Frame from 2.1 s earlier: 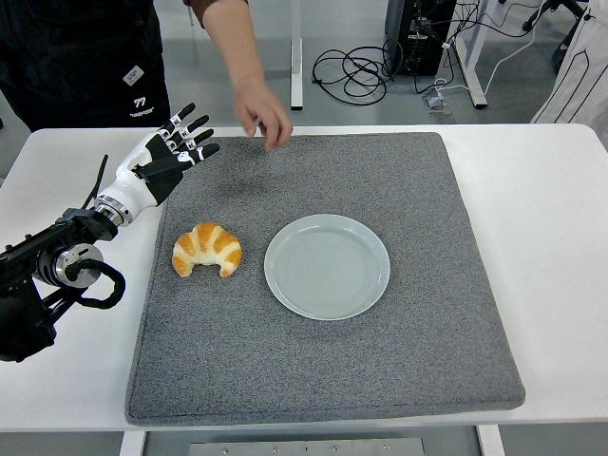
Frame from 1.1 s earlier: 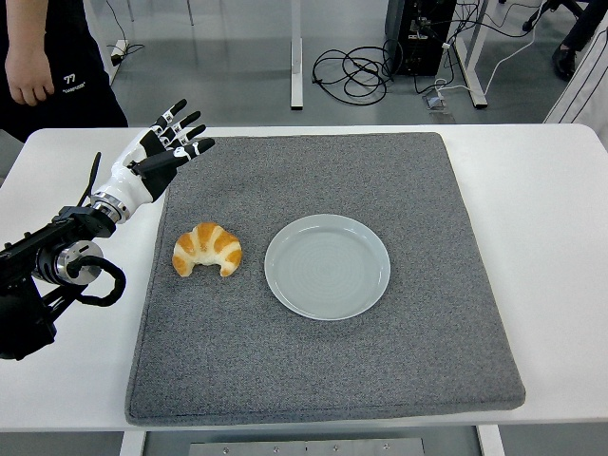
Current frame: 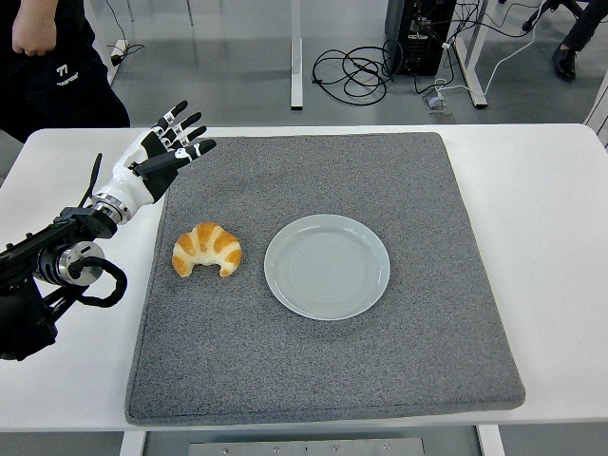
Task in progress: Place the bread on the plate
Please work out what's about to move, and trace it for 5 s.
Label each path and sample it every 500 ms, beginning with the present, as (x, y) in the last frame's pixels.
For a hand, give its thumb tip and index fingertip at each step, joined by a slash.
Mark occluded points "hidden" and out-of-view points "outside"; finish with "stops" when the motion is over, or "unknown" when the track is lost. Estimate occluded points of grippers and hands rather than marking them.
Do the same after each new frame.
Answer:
black and white robot hand: (216, 142)/(186, 103) (215, 143)/(185, 103) (212, 131)/(181, 81) (217, 124)/(200, 47) (222, 153)/(239, 55) (206, 200)/(246, 107) (192, 243)/(235, 161) (200, 265)/(236, 187) (209, 270)/(242, 194) (216, 276)/(246, 212) (216, 262)/(237, 230)
human hand: (14, 45)/(20, 51) (21, 37)/(33, 48) (25, 33)/(44, 39) (32, 28)/(52, 34) (43, 34)/(59, 43) (47, 35)/(62, 48) (36, 18)/(45, 32) (21, 2)/(21, 14) stops

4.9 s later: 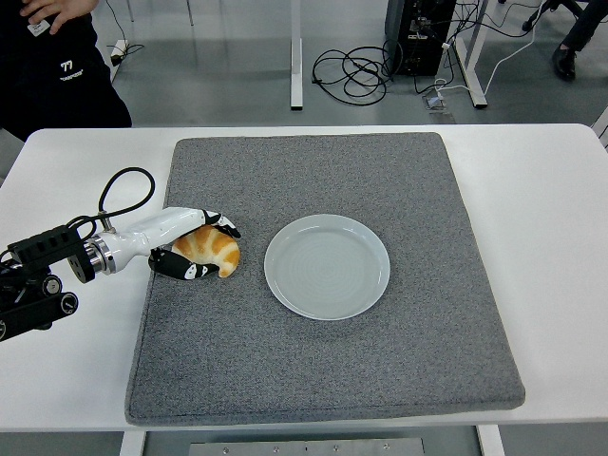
croissant bread: (205, 250) (196, 218) (180, 172) (232, 94) (348, 150) (354, 204) (337, 242) (325, 259) (316, 259) (317, 243) (310, 255)
black and white robot hand: (219, 269)/(239, 236) (209, 236)/(230, 207) (192, 190)/(213, 161) (243, 114)/(268, 84) (357, 169)/(386, 144) (359, 219)/(391, 200) (343, 256)/(372, 236) (333, 275)/(362, 249) (325, 276)/(360, 236) (322, 257)/(359, 201) (317, 224)/(343, 155)
human hand: (22, 3)/(21, 15) (22, 3)/(21, 15) (18, 4)/(17, 17) (57, 44)/(69, 54) (65, 72)/(78, 82) (60, 70)/(68, 81) (63, 72)/(74, 81) stops

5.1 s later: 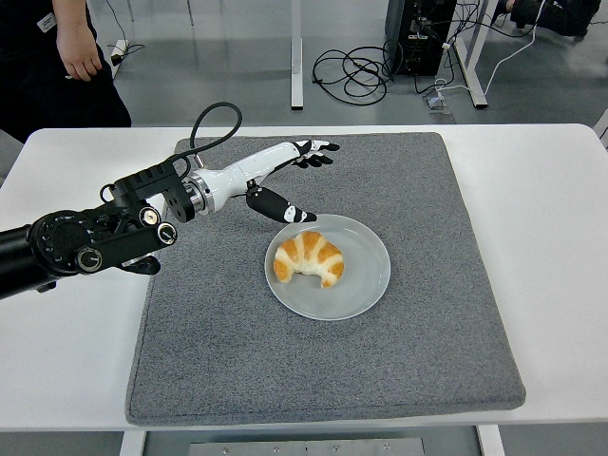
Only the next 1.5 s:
black and white robot hand: (316, 218)/(339, 147) (284, 165)/(286, 98) (237, 124)/(221, 69) (214, 115)/(194, 67)

